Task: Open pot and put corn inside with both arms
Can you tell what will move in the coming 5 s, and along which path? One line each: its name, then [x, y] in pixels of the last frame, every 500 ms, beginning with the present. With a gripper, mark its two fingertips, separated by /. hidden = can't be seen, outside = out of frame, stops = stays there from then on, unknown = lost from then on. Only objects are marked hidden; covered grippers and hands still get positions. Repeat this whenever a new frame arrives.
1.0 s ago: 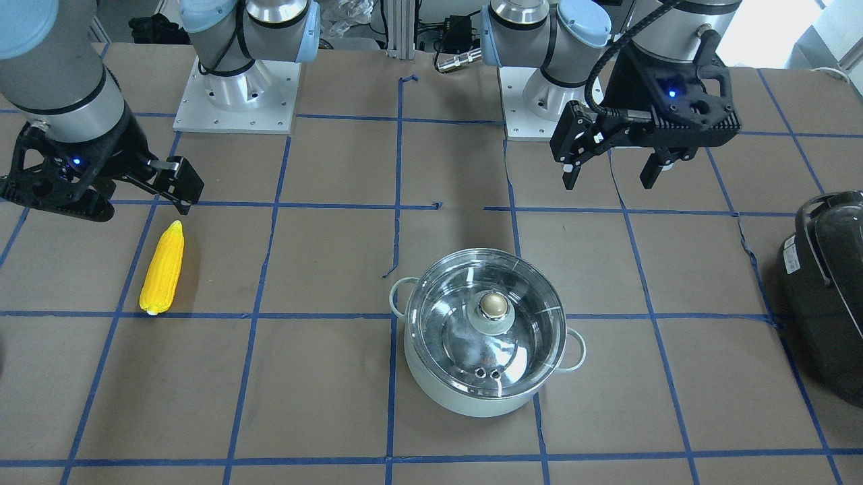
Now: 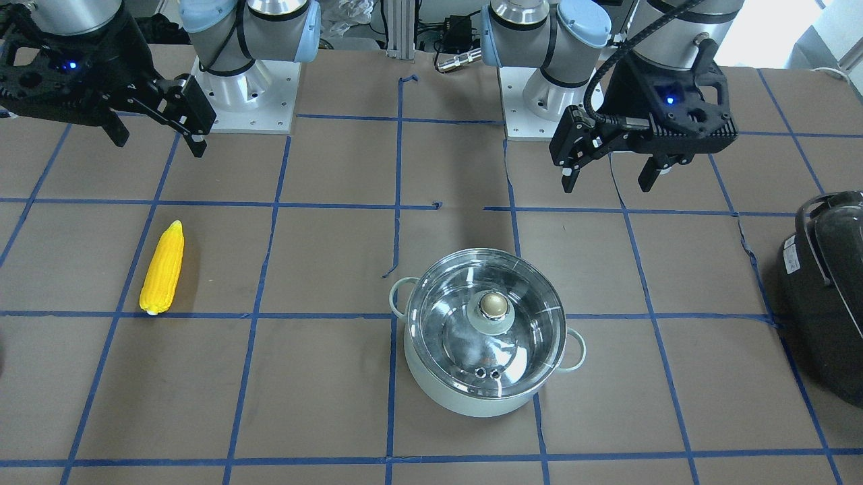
glass pot lid with knob: [487, 321] [487, 321] [487, 321] [487, 321] [487, 321] [487, 321] [487, 321] [489, 320] [497, 317] [549, 317] [618, 325]
robot's left gripper: [638, 187]/[568, 188] [640, 186]/[569, 187] [640, 184]/[570, 185] [624, 208]/[557, 211] [548, 271]/[484, 271] [520, 306]/[460, 305] [514, 308]/[458, 307] [510, 313]/[471, 312] [512, 308]/[480, 307] [607, 303]/[572, 304] [725, 319]/[695, 321]
robot's right gripper: [198, 153]/[125, 143] [196, 155]/[123, 145] [196, 157]/[123, 147] [195, 163]/[123, 151] [199, 195]/[133, 184] [176, 221]/[115, 207] [167, 254]/[111, 246] [180, 267]/[126, 268] [191, 270]/[139, 274] [190, 269]/[143, 272] [162, 280]/[138, 281]

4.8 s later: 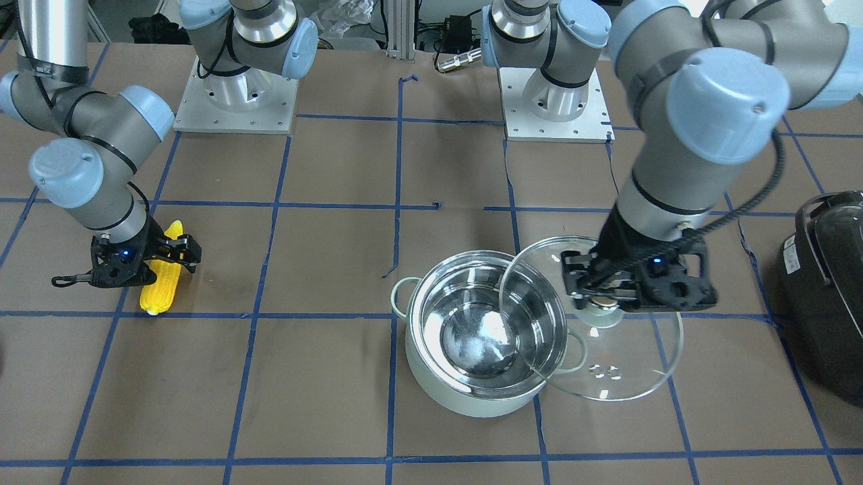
yellow corn cob: [162, 268] [151, 283] [154, 298] [275, 313] [396, 328] [474, 336] [482, 334] [491, 331] stops
glass pot lid with knob: [592, 318] [644, 332] [689, 345] [678, 342] [667, 340] [661, 338] stops
robot's left gripper: [686, 310]/[654, 312] [722, 331]/[694, 332] [703, 336]/[677, 337] [691, 334]/[665, 335] [685, 331]/[660, 332] [699, 326]/[656, 327] [726, 308]/[674, 310] [736, 261]/[677, 262] [680, 190]/[620, 192] [643, 172]/[577, 172] [643, 172]/[575, 172]
robot's right gripper: [179, 272]/[147, 274] [148, 291]/[123, 292] [198, 306]/[173, 304] [334, 308]/[308, 306] [441, 317]/[417, 317] [484, 330]/[462, 334] [495, 324]/[457, 333] [487, 310]/[428, 325] [349, 306]/[271, 317] [181, 277]/[87, 282] [187, 203]/[99, 204]

